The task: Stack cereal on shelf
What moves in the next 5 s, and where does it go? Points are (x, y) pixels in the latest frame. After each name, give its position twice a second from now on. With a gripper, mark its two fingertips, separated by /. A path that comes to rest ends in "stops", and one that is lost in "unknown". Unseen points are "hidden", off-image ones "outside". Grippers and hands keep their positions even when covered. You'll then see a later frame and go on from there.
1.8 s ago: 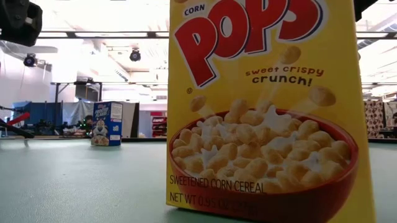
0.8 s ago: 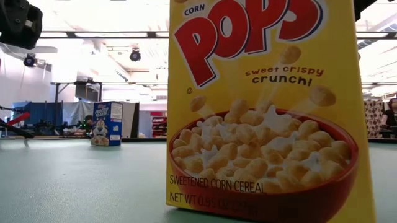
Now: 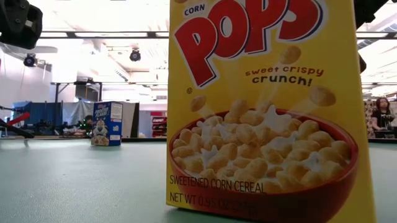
yellow Corn Pops cereal box: hidden hidden (356, 118) (370, 125) (379, 131) (379, 131) (379, 131) (379, 131) (379, 131) (377, 131) (373, 131)
robot's right gripper: (279, 60)/(299, 82) (283, 66)/(308, 88) (308, 69)/(345, 83) (297, 75)/(333, 81) (348, 92)/(396, 79) (357, 95)/outside (356, 101)/outside (358, 100)/outside (359, 113)/outside (342, 128)/(394, 135) (336, 138)/(391, 144)

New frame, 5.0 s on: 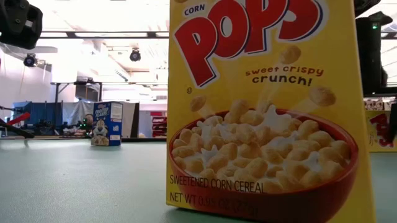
yellow Corn Pops cereal box: (373, 131) (362, 127) hidden hidden hidden hidden hidden hidden hidden hidden hidden
robot's right gripper: (336, 138)/(391, 144) (323, 139)/(372, 146) (303, 137)/(329, 144) (313, 144)/(343, 151) (302, 131)/(338, 136) (291, 128)/(332, 135) (296, 143)/(322, 147) (295, 142)/(311, 145) (258, 118)/(269, 121) (232, 99)/(242, 103) (222, 105)/(232, 108)

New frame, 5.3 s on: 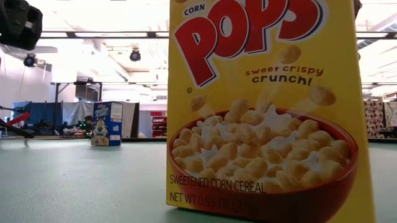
robot's right gripper: (222, 101)/(232, 103) (219, 100)/(236, 104) (214, 94)/(240, 100) (230, 89)/(258, 101) (235, 84)/(269, 103) (233, 74)/(272, 98) (234, 72)/(274, 95) (254, 56)/(284, 37) (255, 75)/(278, 66) (247, 94)/(262, 90) (246, 91)/(262, 85)

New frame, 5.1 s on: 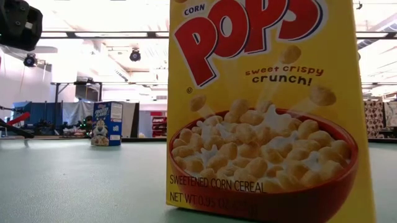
robot's right gripper: (245, 90)/(262, 84) (251, 92)/(269, 86) (251, 99)/(271, 95) (253, 109)/(273, 108) (263, 106)/(286, 104) (294, 80)/(320, 76) (314, 69)/(341, 66) (300, 82)/(323, 81) (289, 98)/(311, 99) (286, 101)/(307, 103) (284, 101)/(302, 103)

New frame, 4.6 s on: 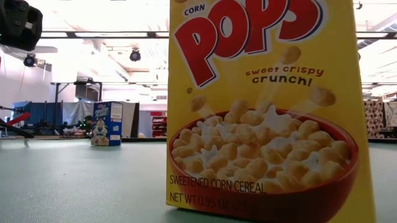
robot's right gripper: (285, 100)/(304, 103) (284, 100)/(302, 103) (286, 104)/(304, 104) (286, 104)/(306, 104) (282, 101)/(304, 102) (283, 101)/(305, 102) (282, 103)/(304, 104) (284, 104)/(302, 105) (288, 103)/(306, 103) (286, 103)/(308, 103) (290, 99)/(317, 98)

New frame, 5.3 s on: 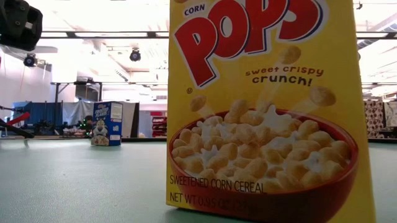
yellow Corn Pops cereal box: (267, 96) (267, 96) (267, 96) (267, 96) (267, 96) (258, 96) (246, 96) (245, 94) (241, 95) (236, 94) (256, 89)
robot's right gripper: (299, 96)/(329, 92) (297, 82)/(341, 82) (281, 89)/(342, 94) (210, 81)/(282, 93) (196, 75)/(294, 81) (186, 71)/(310, 77) (165, 57)/(291, 65) (176, 38)/(324, 2) (168, 43)/(303, 21) (170, 44)/(294, 29) (193, 56)/(286, 50)

